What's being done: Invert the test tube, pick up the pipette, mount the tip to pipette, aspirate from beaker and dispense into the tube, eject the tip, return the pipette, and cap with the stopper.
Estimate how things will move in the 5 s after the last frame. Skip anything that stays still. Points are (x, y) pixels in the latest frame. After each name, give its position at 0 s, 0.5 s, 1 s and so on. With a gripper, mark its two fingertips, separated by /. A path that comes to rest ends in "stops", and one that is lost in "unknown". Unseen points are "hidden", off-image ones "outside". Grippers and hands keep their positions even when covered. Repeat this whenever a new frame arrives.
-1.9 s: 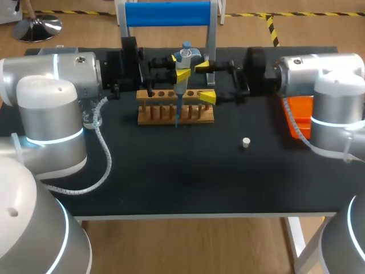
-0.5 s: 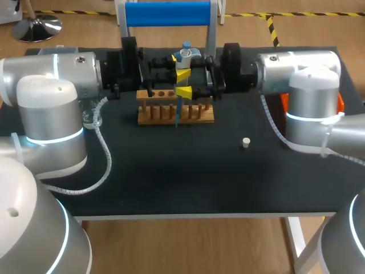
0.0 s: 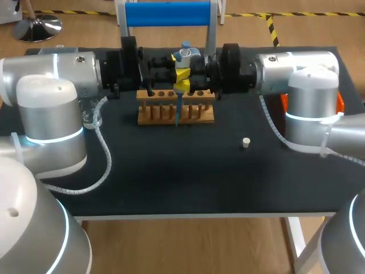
grey and blue pipette: (182, 74) (184, 71) (202, 65) (219, 58) (223, 56) (241, 39) (295, 24) (333, 26) (340, 33) (342, 38) (340, 39)
clear pipette tip: (177, 120) (180, 119) (196, 114) (210, 108) (213, 107) (230, 91) (275, 77) (309, 76) (316, 83) (318, 87) (318, 87)
robot's left gripper: (188, 62)/(190, 69) (187, 57)/(193, 75) (186, 54)/(194, 79) stops
robot's right gripper: (172, 83)/(170, 74) (174, 80)/(173, 74) (190, 75)/(188, 68) (213, 67)/(210, 61) (213, 67)/(211, 61) (232, 50)/(229, 44) (286, 34)/(283, 28) (324, 35)/(320, 29) (336, 43)/(332, 37) (334, 47)/(330, 41) (332, 48)/(329, 42)

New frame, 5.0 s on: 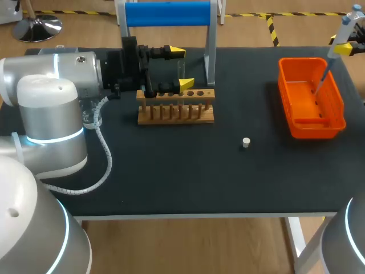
robot's left gripper: (186, 54)/(194, 79) (186, 54)/(194, 79) (198, 35)/(208, 59) (239, 4)/(252, 26) outside/(292, 13) outside/(307, 11) outside/(307, 12) outside/(305, 9) (300, 1)/(300, 1) outside outside

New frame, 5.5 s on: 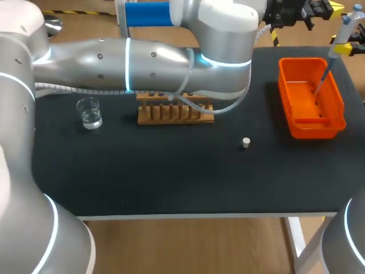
clear pipette tip: (318, 87) (318, 87) (318, 87) (318, 88) (314, 94) (310, 100) stops
robot's left gripper: (344, 8)/(344, 8) (350, 10)/(350, 10) (352, 11)/(352, 11) (351, 14)/(351, 14) (352, 17)/(352, 17) (349, 23)/(349, 23) (348, 18)/(348, 18) outside/(349, 8) outside/(336, 7) outside/(318, 9) (285, 3)/(291, 23)

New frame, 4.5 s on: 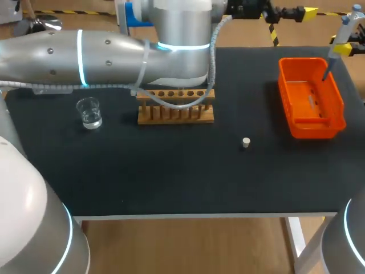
grey and blue pipette: (340, 39) (340, 39) (340, 39) (340, 39) (340, 39) (340, 39) (340, 39) (338, 40) (322, 47) (298, 62) (282, 67)
robot's left gripper: outside/(318, 9) (285, 3)/(291, 23) (259, 23)/(267, 44) (240, 38)/(250, 59) (235, 42)/(243, 64) (230, 45)/(237, 67) (229, 45)/(237, 68) (229, 45)/(237, 68) (229, 45)/(237, 68) (229, 45)/(237, 68) (225, 50)/(233, 72)
robot's right gripper: (332, 47)/(329, 42) (332, 47)/(329, 42) (332, 47)/(329, 42) (332, 47)/(329, 42) (332, 47)/(329, 42) (332, 47)/(329, 42) (332, 47)/(329, 42) (332, 48)/(329, 42) (312, 56)/(309, 51) (288, 73)/(285, 66) (272, 77)/(270, 70)

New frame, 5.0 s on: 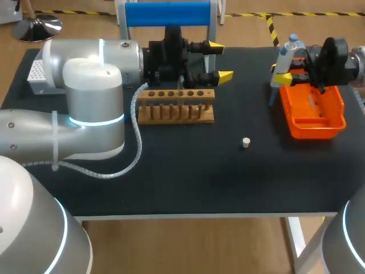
grey and blue pipette: (282, 67) (264, 70) (246, 74) (229, 76) (218, 74) (210, 74) (207, 74) stops
robot's left gripper: (225, 50)/(233, 72) (211, 56)/(219, 79) (210, 56)/(217, 79) (210, 56)/(217, 79) (210, 56)/(217, 79) (210, 56)/(217, 79) (210, 58)/(217, 78) (212, 64)/(214, 70) stops
robot's right gripper: (272, 77)/(270, 70) (255, 84)/(253, 77) (234, 86)/(232, 79) (218, 86)/(216, 80) (208, 84)/(206, 78) (200, 84)/(198, 77) (195, 84)/(194, 77) (195, 84)/(194, 77) (197, 87)/(195, 72) (229, 78)/(226, 55) (233, 54)/(235, 34)

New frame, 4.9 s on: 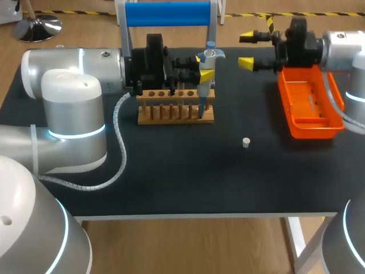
grey and blue pipette: (206, 75) (206, 75) (206, 75) (202, 73) (181, 62) (136, 53) (120, 40) (121, 31) (125, 24) (131, 22) (135, 19)
robot's left gripper: (212, 64)/(214, 71) (212, 64)/(214, 71) (212, 64)/(214, 71) (212, 64)/(214, 71) (187, 50)/(189, 57) (136, 44)/(140, 49) (119, 30)/(124, 34) (122, 18)/(128, 21) (123, 12)/(130, 14) (128, 9)/(135, 11) (132, 9)/(139, 10)
robot's right gripper: (236, 60)/(237, 39) (218, 40)/(222, 21) (207, 33)/(212, 15) stops

